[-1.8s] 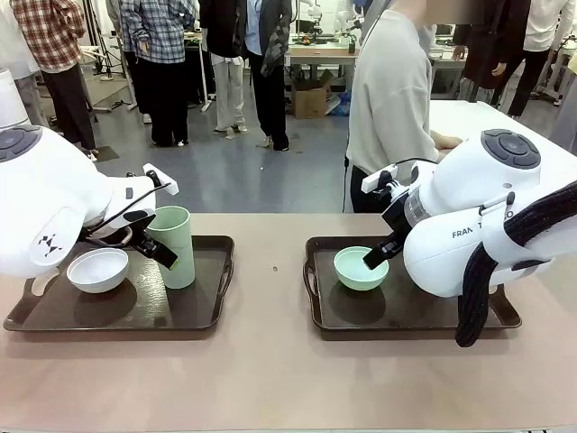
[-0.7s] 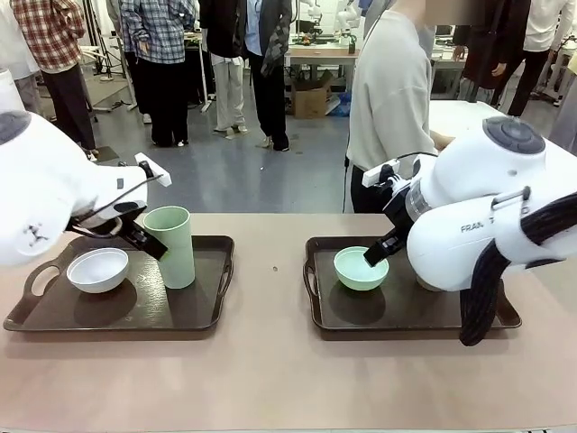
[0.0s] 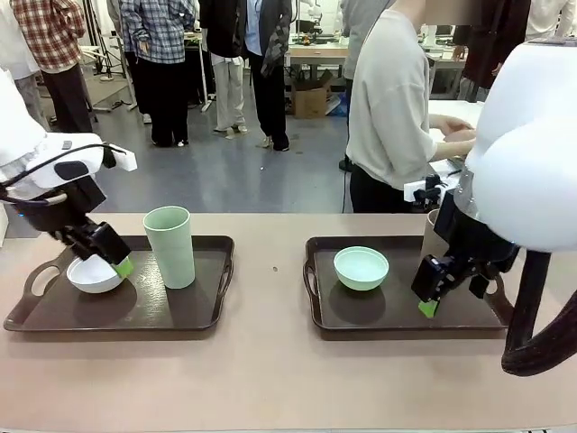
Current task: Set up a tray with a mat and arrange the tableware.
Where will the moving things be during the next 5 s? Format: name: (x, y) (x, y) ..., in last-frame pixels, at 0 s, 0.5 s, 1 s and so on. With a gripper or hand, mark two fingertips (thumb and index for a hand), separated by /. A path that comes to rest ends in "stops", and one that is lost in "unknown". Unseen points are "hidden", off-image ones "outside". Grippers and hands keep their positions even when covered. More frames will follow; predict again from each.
pale pink cloth mat: (474, 142) (473, 139) (467, 139) (436, 149) (366, 155) (288, 155) (232, 155) (185, 161) (154, 177) (134, 190) (133, 194)
hand on the left: (481, 137)/(487, 144) (480, 130)/(488, 139) (465, 133)/(472, 143) (422, 138)/(427, 147) (350, 140)/(349, 149) (276, 137)/(272, 145) (228, 135)/(221, 141) (184, 138)/(176, 143) (147, 153)/(138, 156) (120, 169)/(106, 171) (115, 173)/(97, 176)
hand on the right: (465, 125)/(475, 130) (462, 121)/(472, 124) (460, 120)/(469, 124) (435, 128)/(443, 131) (379, 135)/(386, 141) (311, 138)/(315, 150) (254, 144)/(252, 157) (208, 154)/(203, 167) (182, 169)/(184, 182) (170, 178)/(178, 189) (169, 180)/(180, 189)
robot's left gripper: (124, 272)/(90, 255) (113, 288)/(75, 274) (116, 274)/(82, 266) (67, 242)/(50, 256) outside outside stops
robot's right gripper: (475, 294)/(428, 311) (484, 300)/(434, 314) (494, 293)/(445, 299) (558, 270)/(523, 244) outside outside stops

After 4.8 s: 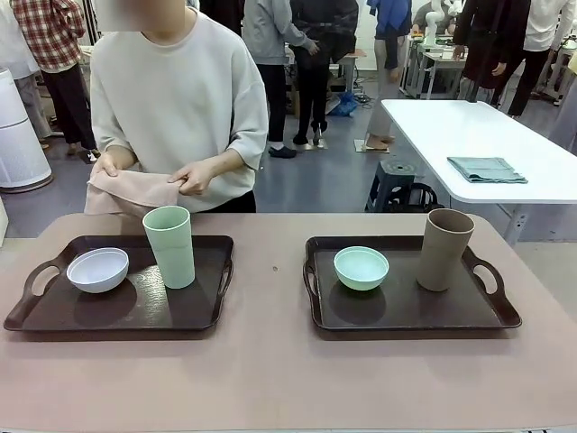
pale pink cloth mat: (133, 194) (134, 194) (137, 193) (144, 183) (148, 177) (157, 178) (167, 180) (168, 183) (173, 186) (177, 187) (171, 171)
hand on the left: (114, 173)/(96, 177) (115, 173)/(97, 176) (119, 172)/(101, 175) (137, 158)/(123, 160) (153, 150)/(142, 151) (168, 147)/(161, 152) (183, 144)/(180, 155) (177, 147)/(172, 157) (173, 152)/(167, 162) (168, 154)/(161, 165) (125, 107)/(128, 114)
hand on the right: (169, 180)/(179, 189) (170, 180)/(181, 189) (174, 179)/(186, 188) (192, 182)/(196, 194) (171, 149)/(169, 167) (174, 147)/(177, 163) (184, 153)/(192, 166) (179, 149)/(188, 162) (175, 146)/(184, 159) (187, 156)/(192, 168) (215, 185)/(221, 195)
robot's left gripper: outside outside outside outside (5, 200)/outside (36, 185)/outside (42, 184)/outside (56, 184)/(10, 195) (75, 199)/(28, 204) (83, 211)/(37, 214) (85, 220)/(40, 223)
robot's right gripper: outside outside outside outside (476, 196)/(448, 194) (381, 199)/(358, 219) (382, 195)/(359, 215) (337, 195)/(323, 223) (254, 209)/(249, 237) (248, 214)/(244, 238) (232, 213)/(228, 238)

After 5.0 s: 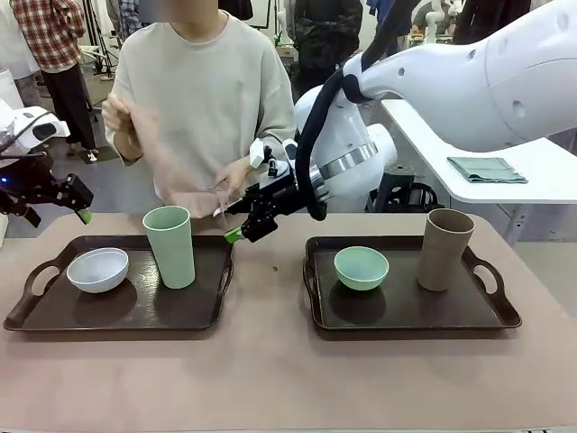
white bowl: (97, 270) (97, 270) (97, 270) (97, 270) (97, 270) (97, 270) (97, 270) (98, 270) (99, 270) (104, 267) (94, 239)
tall green cup: (171, 246) (171, 246) (171, 246) (171, 246) (171, 246) (170, 246) (169, 245) (167, 243) (166, 243) (166, 243) (157, 216)
pale pink cloth mat: (171, 171) (165, 164) (173, 165) (174, 171) (179, 179) (180, 178) (182, 178) (178, 169) (176, 149) (171, 134) (166, 146)
blue cloth mat: (487, 170) (487, 170) (487, 170) hidden hidden hidden hidden hidden (176, 141) hidden hidden
hand on the left: (125, 107)/(128, 114) (141, 92)/(144, 99) (151, 108)/(154, 115) (148, 133)/(138, 140) (169, 132)/(160, 143) (171, 132)/(164, 142) (173, 133)/(167, 141) (143, 123)/(141, 133) (95, 98)/(105, 113) (71, 57)/(83, 71) (61, 63)/(65, 72)
hand on the right: (215, 185)/(221, 195) (188, 161)/(194, 170) (177, 129)/(167, 133) (180, 133)/(169, 142) (179, 134)/(168, 145) (183, 136)/(176, 146) (188, 138)/(183, 148) (209, 134)/(206, 141) (239, 113)/(235, 119) (250, 81)/(243, 88) (249, 96)/(242, 103)
robot's left gripper: (85, 220)/(40, 223) (77, 235)/(33, 237) (82, 244)/(40, 246) (84, 246)/(43, 247) (89, 246)/(47, 248) (92, 256)/(52, 257) (96, 269)/(56, 269) (92, 273)/(69, 274) (91, 271)/(76, 272) (85, 272)/(82, 272) (81, 262)/(79, 262)
robot's right gripper: (232, 213)/(228, 238) (212, 229)/(207, 253) (198, 234)/(192, 258) (193, 240)/(186, 261) (190, 241)/(183, 263) (187, 250)/(180, 270) (179, 248)/(173, 268) (168, 254)/(163, 266) (166, 254)/(163, 266) (165, 257)/(163, 264) (167, 234)/(162, 251)

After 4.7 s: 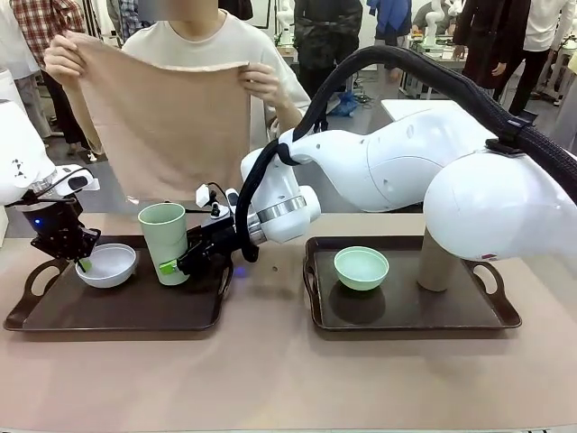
white bowl: (106, 265) (86, 222) (66, 179) (66, 180) (67, 181) (67, 181) (67, 180) (67, 180) (67, 180) (67, 186) (71, 202)
tall green cup: (166, 243) (151, 198) (136, 152) (137, 154) (139, 157) (139, 156) (139, 156) (139, 156) (139, 156) (141, 158) (147, 175)
pale pink cloth mat: (169, 130) (165, 156) (160, 182) (137, 222) (117, 266) (118, 283) (120, 295) (124, 287) stops
hand on the left: (68, 36)/(78, 48) (56, 81)/(56, 88) (43, 125)/(34, 129) (20, 204)/(15, 217) (2, 262)/(0, 277) (29, 253)/(21, 266) (58, 242)/(44, 252) (91, 227)/(73, 229) (129, 189)/(124, 198) outside outside
hand on the right: (249, 66)/(241, 74) (249, 116)/(243, 123) (250, 166)/(245, 172) (223, 220)/(220, 227) (207, 276)/(212, 284) (220, 255)/(226, 269) (230, 237)/(237, 252) (230, 228)/(239, 232) (252, 196)/(251, 201) (270, 212)/(277, 219) (275, 213)/(281, 221)
robot's left gripper: (85, 269)/(83, 269) (70, 238)/(68, 238) (42, 183)/(40, 183) (42, 184)/(40, 184) (42, 184)/(40, 184) (42, 184)/(40, 184) (42, 184)/(40, 184) (42, 184)/(40, 184) (42, 184)/(40, 184) (42, 188)/(40, 188) (49, 219)/(47, 219)
robot's right gripper: (166, 254)/(163, 266) (162, 208)/(155, 227) (147, 170)/(137, 192) (150, 173)/(139, 195) (149, 172)/(139, 194) (149, 172)/(139, 194) (149, 172)/(139, 194) (149, 172)/(139, 194) (149, 172)/(139, 194) (151, 174)/(140, 195) (156, 195)/(148, 216)

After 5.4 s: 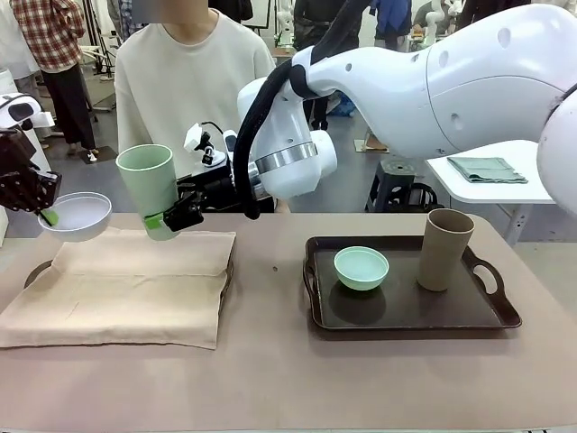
white bowl: (75, 216) (81, 230) (91, 250) (95, 259) (98, 264) (103, 270) stops
tall green cup: (151, 190) (159, 213) (162, 232) (167, 245) (168, 246) (170, 246) stops
hand on the left: outside outside outside (203, 223)/(197, 232) (227, 214)/(223, 226) (250, 212)/(247, 226) (317, 198)/(318, 208) (384, 184)/(389, 191) (451, 170)/(460, 173) (484, 164)/(488, 173) (496, 167)/(503, 178)
hand on the right: (277, 214)/(283, 222) outside outside outside (311, 191)/(317, 198) (325, 193)/(332, 201) outside outside outside (445, 143)/(453, 143) (464, 152)/(473, 155)
robot's left gripper: (52, 222)/(50, 223) (59, 234)/(57, 235) (69, 254)/(67, 254) (73, 265)/(71, 265) (75, 270)/(73, 271) (81, 274)/(79, 275) (89, 273)/(71, 275) (95, 266)/(59, 270) (90, 251)/(54, 254) (99, 225)/(56, 223) (125, 209)/(81, 202)
robot's right gripper: (157, 203)/(149, 223) (163, 226)/(156, 245) (164, 241)/(157, 260) (170, 254)/(163, 272) (171, 255)/(164, 274) (173, 254)/(167, 274) (177, 256)/(170, 278) (189, 256)/(180, 278) (225, 251)/(211, 270) (279, 244)/(250, 255) (315, 226)/(270, 227)

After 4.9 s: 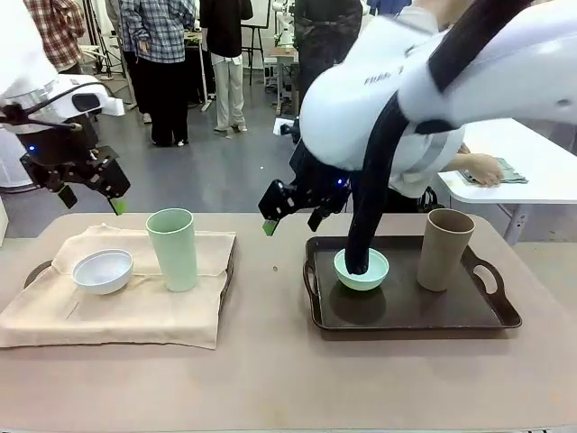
blue cloth mat: (490, 170) (488, 168) (479, 150) (465, 138) (444, 151) (403, 163) (366, 172) (354, 178) (366, 183) (371, 186) (376, 188)
hand on the left: (496, 167)/(503, 178) (498, 169)/(505, 179) (495, 151)/(504, 161) (469, 139)/(476, 148) (421, 147)/(424, 157) (378, 158)/(376, 167) (336, 164)/(331, 174) (324, 170)/(315, 178) (335, 170)/(326, 179) (340, 171)/(331, 180) (346, 173)/(337, 183)
hand on the right: (463, 152)/(472, 155) (469, 152)/(481, 152) (469, 135)/(483, 135) (461, 124)/(474, 124) (453, 134)/(463, 131) (418, 143)/(427, 145) (384, 152)/(395, 156) (379, 160)/(390, 167) (395, 166)/(405, 174) (402, 170)/(411, 177) (407, 173)/(416, 181)
robot's left gripper: (119, 211)/(75, 205) (135, 208)/(90, 202) (134, 208)/(89, 201) (134, 208)/(89, 201) (131, 206)/(86, 200) (112, 195)/(66, 195) (111, 193)/(65, 195) (88, 166)/(46, 188) (28, 158)/outside outside outside
robot's right gripper: (311, 228)/(268, 231) (329, 228)/(279, 225) (325, 226)/(276, 224) (325, 226)/(276, 224) (338, 223)/(289, 220) (466, 207)/(413, 196) (529, 211)/(470, 197) (526, 206)/(488, 168) outside outside outside

